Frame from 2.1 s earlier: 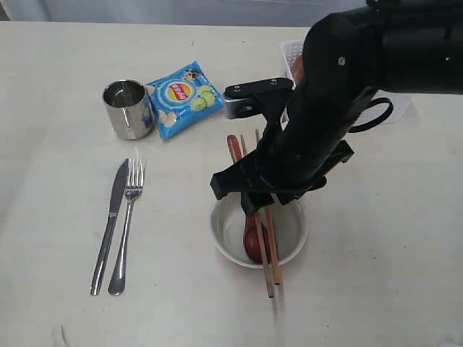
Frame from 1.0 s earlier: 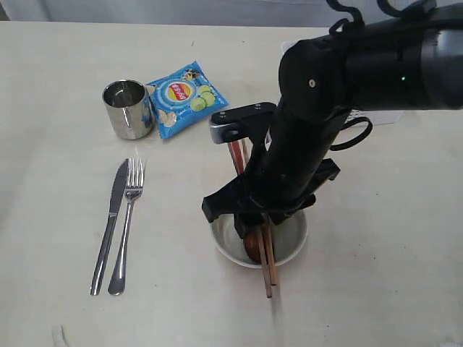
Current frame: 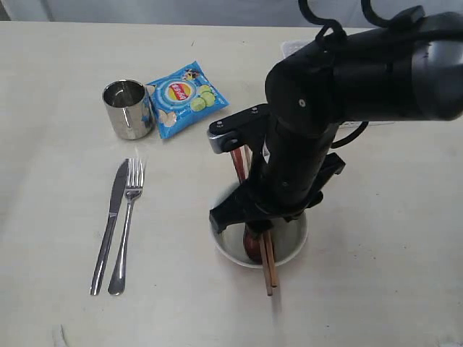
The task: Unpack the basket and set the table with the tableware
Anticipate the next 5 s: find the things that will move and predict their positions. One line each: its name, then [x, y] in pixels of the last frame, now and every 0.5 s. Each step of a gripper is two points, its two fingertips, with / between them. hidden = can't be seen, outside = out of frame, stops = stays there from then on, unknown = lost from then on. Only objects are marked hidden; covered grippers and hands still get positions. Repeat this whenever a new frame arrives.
robot's right gripper: [252, 233]/[285, 215] [248, 239]/[282, 221] [246, 205]/[284, 187] [248, 184]/[288, 167] stops

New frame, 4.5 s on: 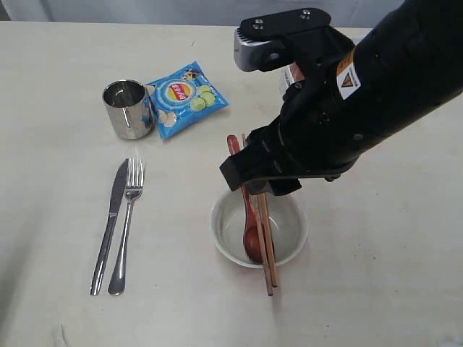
round brown plate: [331, 76] [331, 76] [331, 76] [331, 76] [331, 76] [331, 76] [331, 76] [331, 76] [328, 78] [343, 71] [410, 63]
white plastic basket: [352, 82] [352, 82] [352, 82] [352, 82] [352, 82] [352, 82] [352, 82] [352, 82] [350, 84] [350, 80] [384, 74]
robot's right gripper: [248, 185]/[288, 167] [248, 185]/[288, 167] [242, 176]/[282, 159] [300, 118]/[341, 93] [462, 46]/outside outside [403, 54]/[435, 59] [352, 73]/[373, 67] [335, 75]/[353, 68] [351, 65]/[355, 63] [446, 45]/[451, 44]

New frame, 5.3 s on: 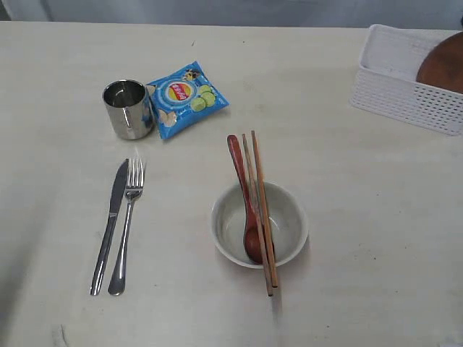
round brown plate: [459, 65] [386, 56] [313, 48] [270, 55] [271, 84] [273, 114] [255, 126] [244, 134] stops
robot's right gripper: outside outside [359, 9]/[363, 11] [305, 57]/[310, 58] [299, 97]/[303, 98] [308, 104]/[312, 104] [289, 121]/[292, 121] [277, 119]/[298, 122] [219, 60]/[246, 62] [198, 76]/[223, 78] [200, 87]/[209, 87]

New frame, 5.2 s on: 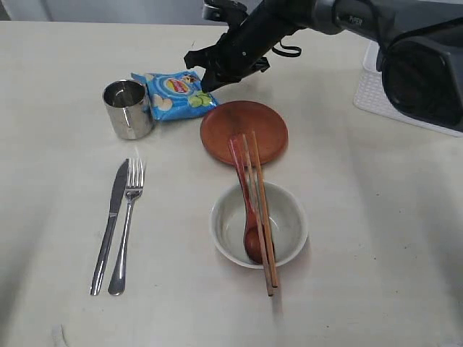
wooden chopstick: [257, 215] [257, 215] [257, 215] [252, 214] [245, 213] [238, 212] stops
wooden chopstick: [264, 209] [264, 209] [264, 209] [261, 208] [257, 208] [254, 207] [252, 207] [252, 207] [252, 207] [252, 208] [250, 212]
blue bag of chips: [176, 95] [207, 72] [239, 70] [246, 82] [245, 99] [243, 116] [243, 121] stops
robot's right gripper: [204, 87]/[205, 87] [222, 54]/[222, 54] [251, 26]/[251, 26] [261, 78]/[261, 78] [260, 99]/[261, 99] [260, 93]/[285, 90] [289, 218]/[290, 218] [309, 115]/[309, 115] [280, 122]/[280, 122] [281, 136]/[281, 136] [282, 134]/[282, 134]

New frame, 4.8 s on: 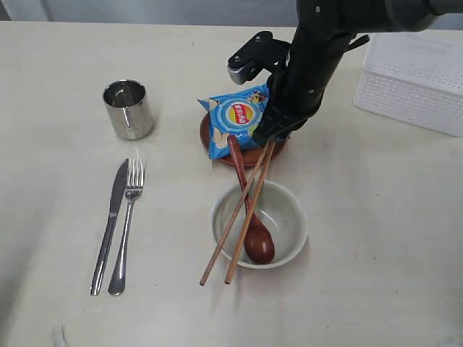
robot's right gripper: [280, 135]/[281, 135] [278, 138]/[278, 138] [285, 138]/[285, 138] [304, 115]/[304, 115] [271, 182]/[315, 179] [215, 202]/[267, 203] [216, 202]/[260, 212] [219, 213]/[261, 222] [219, 216]/[260, 225] [222, 223]/[263, 231] [222, 223]/[263, 231]

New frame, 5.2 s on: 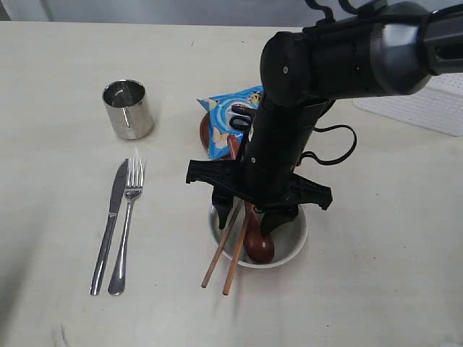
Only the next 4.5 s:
robot's right gripper: [222, 223]/[263, 231] [233, 226]/[252, 229] [222, 224]/[263, 231] [225, 212]/[273, 218] [238, 114]/[251, 116] outside stops

